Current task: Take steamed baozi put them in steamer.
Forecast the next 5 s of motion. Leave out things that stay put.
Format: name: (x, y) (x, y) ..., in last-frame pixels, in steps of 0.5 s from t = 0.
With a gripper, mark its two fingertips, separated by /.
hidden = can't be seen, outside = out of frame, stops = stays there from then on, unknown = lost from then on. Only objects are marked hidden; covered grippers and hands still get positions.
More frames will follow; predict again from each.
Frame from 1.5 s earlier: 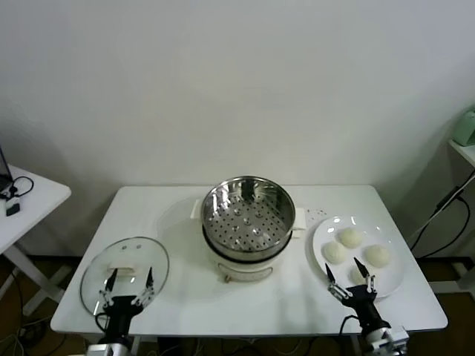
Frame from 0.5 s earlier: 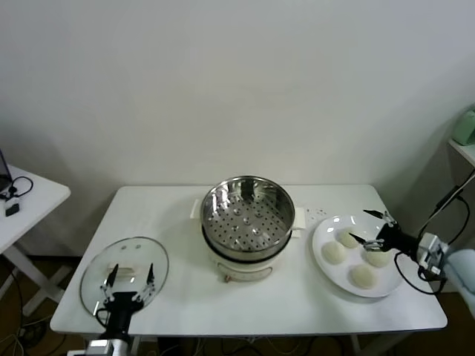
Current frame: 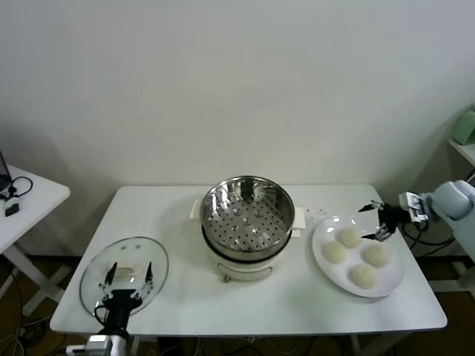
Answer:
white baozi: (350, 237) (350, 237) (350, 237) (350, 233) (349, 224) (343, 207) (308, 174) (263, 189) (250, 201) stops
robot's left gripper: (115, 265)/(148, 264) (113, 266)/(146, 264) (109, 270)/(142, 267) (109, 272)/(142, 269) (107, 274)/(141, 271) (107, 275)/(141, 272) (111, 274)/(144, 272) (111, 279)/(145, 277) (109, 280)/(143, 278) (108, 284)/(142, 281) (108, 284)/(142, 281)
robot's right gripper: (358, 214)/(361, 240) (350, 220)/(358, 243) (347, 227)/(355, 250) (344, 227)/(352, 249) (344, 227)/(351, 245) (336, 193)/(348, 211) (288, 167)/(308, 179) (245, 193)/(267, 197) (238, 203)/(259, 205) (234, 205)/(260, 206) (253, 187)/(280, 192)

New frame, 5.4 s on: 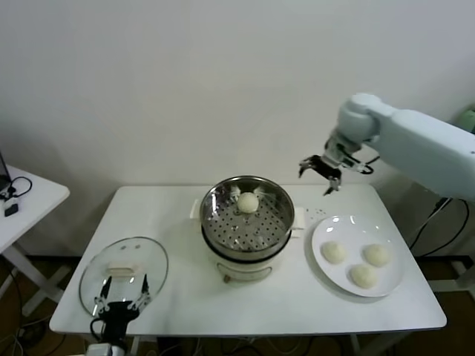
white baozi: (334, 252) (334, 252) (334, 252) (334, 252) (333, 250) (332, 238) (319, 202) (277, 179) (235, 200) (231, 211) (226, 222)
robot's right gripper: (306, 181)/(329, 200) (342, 208)/(354, 233) (337, 233)/(346, 257) (328, 242)/(337, 265) (328, 243)/(336, 264) (329, 235)/(335, 254) (318, 188)/(322, 207) (269, 170)/(272, 189) (228, 197)/(232, 217) (223, 212)/(227, 231) (223, 214)/(228, 235)

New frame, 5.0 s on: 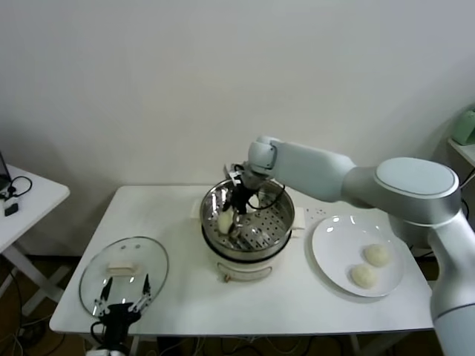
white baozi: (364, 276) (364, 276) (364, 276) (364, 276) (364, 276) (364, 276) (364, 276) (357, 270) (325, 245) (293, 221) (267, 217)
robot's right gripper: (223, 214)/(228, 235) (225, 207)/(232, 230) (275, 190)/(287, 214) (335, 219)/(348, 246) (354, 252)/(369, 278) (357, 262)/(372, 289) (355, 265)/(369, 290) (356, 264)/(367, 285) (339, 214)/(356, 232) (289, 187)/(313, 196) (254, 221)/(279, 220)

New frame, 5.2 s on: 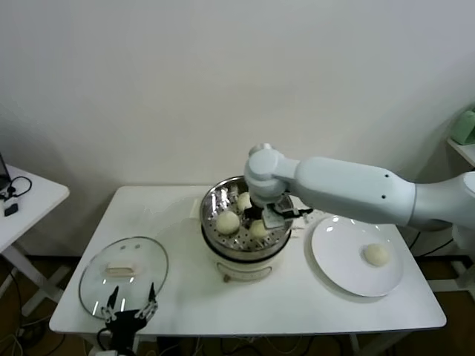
white baozi: (260, 229) (256, 236) (259, 240) (258, 238) stops
robot's left gripper: (116, 289)/(150, 285) (118, 288)/(152, 284) (122, 288)/(155, 283) (124, 287)/(157, 282) (122, 284)/(155, 279) (127, 281)/(159, 277) (131, 281)/(163, 277) stops
robot's right gripper: (248, 231)/(271, 228) (244, 241)/(266, 235) (247, 244)/(269, 238) (242, 244)/(270, 236) (252, 219)/(281, 219) (304, 192)/(326, 215) (356, 218)/(368, 245) (377, 231)/(387, 257) (373, 239)/(382, 263) (373, 244)/(382, 268) (373, 245)/(381, 265)

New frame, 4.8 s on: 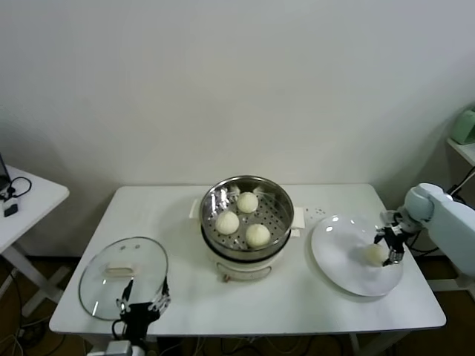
white baozi: (376, 255) (374, 248) (358, 212) (307, 181) (274, 189) (270, 208) (274, 211) stops
robot's left gripper: (131, 282)/(164, 279) (131, 282)/(163, 279) (134, 279)/(166, 276) (138, 273)/(171, 269) (134, 268)/(168, 264) (131, 271)/(164, 267) (131, 272)/(164, 268) (131, 272)/(164, 268) (132, 272)/(165, 268) (128, 271)/(161, 267) (130, 265)/(164, 262)
robot's right gripper: (374, 246)/(382, 268) (372, 240)/(379, 261) (360, 209)/(364, 228) (314, 172)/(316, 191) (274, 179)/(278, 198) (269, 199)/(273, 217) (272, 204)/(277, 222) (271, 201)/(277, 223) (267, 192)/(274, 214) (273, 179)/(277, 202) (283, 168)/(277, 193)

